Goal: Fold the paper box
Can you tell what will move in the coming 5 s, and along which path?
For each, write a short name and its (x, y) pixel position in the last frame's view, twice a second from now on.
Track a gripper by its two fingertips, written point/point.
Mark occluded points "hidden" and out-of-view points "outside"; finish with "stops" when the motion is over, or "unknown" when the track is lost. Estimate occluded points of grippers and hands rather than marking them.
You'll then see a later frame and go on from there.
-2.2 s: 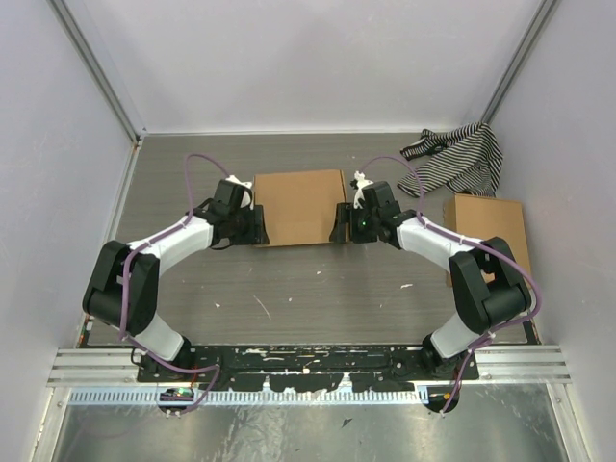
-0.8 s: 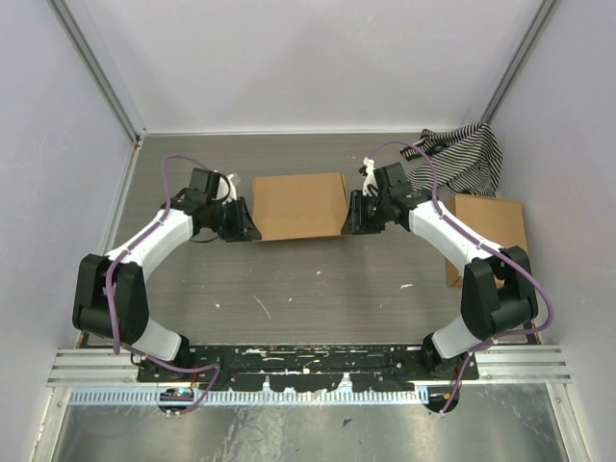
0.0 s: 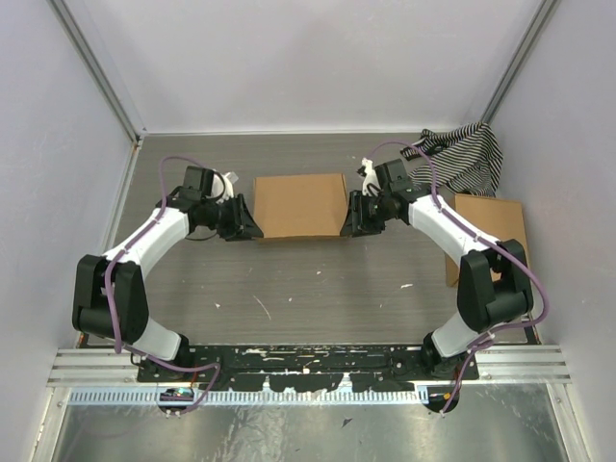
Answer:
robot's left gripper: (256, 238)/(263, 235) (255, 243)/(262, 240) (254, 248)/(262, 245) (256, 247)/(271, 239) (241, 228)/(259, 221) (252, 202)/(268, 196) (261, 203)/(277, 199) (260, 209)/(276, 206) (253, 205)/(272, 202) (233, 228)/(259, 223) (246, 239)/(270, 236)
robot's right gripper: (340, 234)/(350, 235) (340, 237)/(350, 237) (340, 239)/(351, 240) (337, 235)/(356, 236) (335, 221)/(353, 223) (300, 250)/(317, 252) (294, 233)/(312, 239) (286, 212)/(303, 216) (310, 205)/(329, 210) (340, 208)/(365, 211) (334, 222)/(355, 222)

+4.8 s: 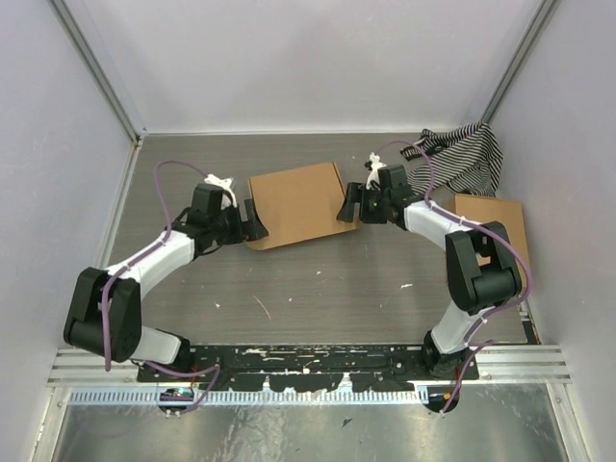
robot's left gripper: (243, 236)/(267, 233) (250, 244)/(273, 242) (251, 237)/(269, 236) (234, 236)/(259, 236) (243, 234)/(266, 234) (251, 241)/(268, 240) (248, 239)/(262, 238) (236, 240)/(257, 238) (237, 242)/(258, 240) (247, 243)/(260, 242) (247, 242)/(255, 239)
robot's right gripper: (338, 218)/(359, 218) (331, 227)/(350, 227) (333, 231)/(347, 231) (334, 228)/(353, 229) (332, 228)/(350, 228) (329, 235)/(343, 235) (336, 234)/(344, 235) (334, 226)/(352, 228) (327, 232)/(343, 233) (327, 237)/(339, 238) (334, 234)/(340, 235)

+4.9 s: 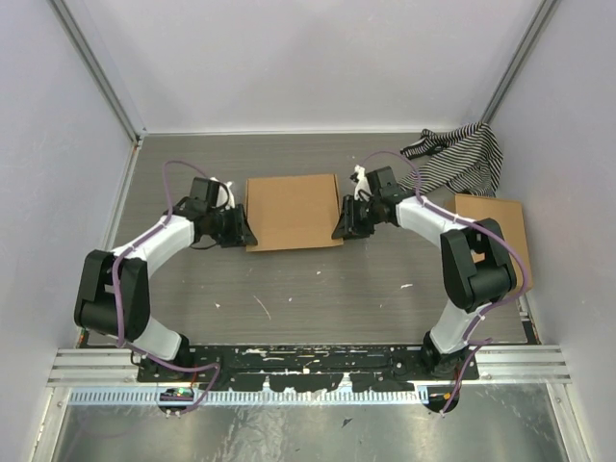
robot's left gripper: (247, 244)/(256, 242) (250, 236)/(257, 232) (250, 237)/(258, 232) (237, 245)/(252, 238) (241, 244)/(257, 239) (251, 248)/(264, 244) (255, 243)/(265, 240) (257, 243)/(266, 240) stops
robot's right gripper: (333, 237)/(340, 238) (338, 225)/(344, 227) (343, 225)/(350, 227) (337, 230)/(355, 232) (335, 233)/(353, 235) (331, 234)/(348, 235) (333, 231)/(347, 233) stops

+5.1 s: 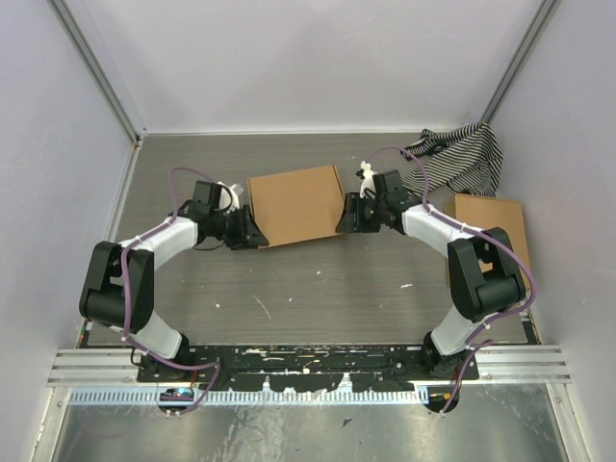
brown cardboard box: (296, 207) (295, 208) (293, 207) (294, 207) (293, 204) (292, 201) (292, 197) (293, 190) (295, 184) (305, 175) (349, 160)
robot's left gripper: (260, 246)/(268, 243) (260, 249)/(268, 246) (244, 243)/(258, 239) (263, 182)/(275, 180) (300, 194)/(311, 193) (308, 198)/(316, 197) (319, 200)/(326, 200) (305, 202)/(321, 201) (249, 190)/(270, 186) (238, 201)/(257, 194) (304, 158)/(322, 153)
robot's right gripper: (336, 230)/(350, 230) (336, 230)/(349, 229) (336, 229)/(352, 230) (330, 231)/(330, 231) (333, 243)/(333, 243) (321, 227)/(321, 227) (314, 226)/(314, 226) (315, 223)/(315, 223) (303, 206)/(303, 206) (303, 206)/(303, 206) (311, 206)/(311, 206)

